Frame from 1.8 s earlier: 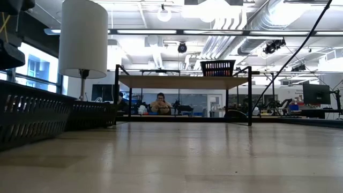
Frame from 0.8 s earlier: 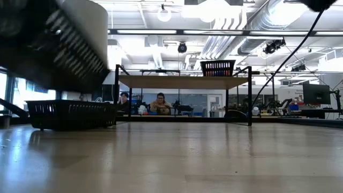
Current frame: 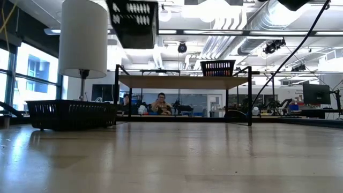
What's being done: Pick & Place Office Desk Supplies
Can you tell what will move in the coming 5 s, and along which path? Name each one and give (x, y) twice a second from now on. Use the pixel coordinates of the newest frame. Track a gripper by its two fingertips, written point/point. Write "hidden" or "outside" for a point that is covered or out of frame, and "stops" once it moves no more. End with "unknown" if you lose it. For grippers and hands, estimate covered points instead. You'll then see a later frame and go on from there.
black slotted plastic basket: (134, 21) (150, 45) (147, 59) (143, 66) stops
robot's left gripper: (124, 14)/(124, 14) (148, 38)/(148, 38) (145, 56)/(145, 56) (136, 68)/(136, 68) (135, 68)/(135, 68) (136, 60)/(135, 61) (114, 29)/(112, 28) (58, 15)/(48, 10) (41, 72)/(30, 72) (43, 91)/(32, 91) (48, 98)/(38, 99)
robot's right gripper: outside outside outside/(265, 7) outside/(256, 20) outside/(255, 18) outside/(255, 18) outside/(251, 17) outside outside outside outside

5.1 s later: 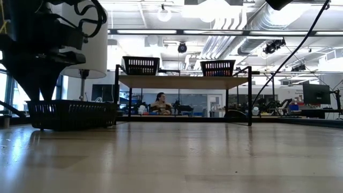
black slotted plastic basket: (72, 115) (70, 115) (67, 115) (83, 68) (99, 21) (151, 18) (177, 36) (177, 43) (178, 50) (178, 56) (178, 61)
robot's left gripper: (47, 100)/(37, 101) (43, 115)/(33, 117) (37, 128)/(28, 131) (31, 126)/(30, 126) (70, 20)/(70, 20) (156, 5)/(156, 5) (180, 36)/(180, 36) (183, 42)/(183, 42) (180, 53)/(180, 53) (182, 62)/(182, 62) (178, 66)/(178, 66)
robot's right gripper: outside outside outside/(224, 1) outside outside outside (230, 1)/(214, 25) (260, 1)/(236, 27) (276, 1)/(247, 27) (279, 12)/(250, 35) (277, 23)/(251, 41)

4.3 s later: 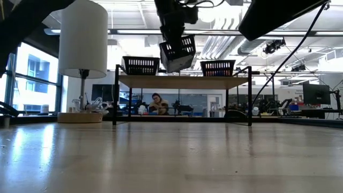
black slotted plastic basket: (178, 54) (178, 60) (178, 62) (178, 66) stops
robot's left gripper: (180, 56)/(180, 56) (180, 66)/(180, 66) (177, 66)/(177, 66) (176, 66)/(176, 66) (179, 64)/(179, 64) (176, 43)/(176, 47) (168, 14)/(168, 19) outside (54, 15)/(48, 9) (52, 13)/(44, 6) (52, 29)/(42, 24)
robot's right gripper: (279, 11)/(250, 34) (281, 19)/(253, 39) (277, 23)/(251, 41) (277, 23)/(251, 41) (277, 23)/(251, 41) (273, 20)/(248, 39) outside/(212, 20) outside outside outside outside

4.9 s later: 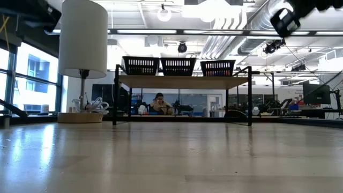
robot's left gripper: (53, 17)/(43, 11) (50, 42)/(39, 38) (50, 49)/(36, 44) (56, 58)/(45, 53) (58, 40)/(47, 33) (56, 44)/(45, 38) (54, 49)/(43, 42) (60, 46)/(49, 40) (76, 58)/(69, 55) (79, 62)/(72, 58) (79, 62)/(73, 57)
robot's right gripper: outside (294, 10)/(294, 10) (303, 42)/(303, 42) (309, 50)/(309, 50) (302, 36)/(302, 36) (315, 14)/(315, 14) (302, 25)/(302, 25) stops

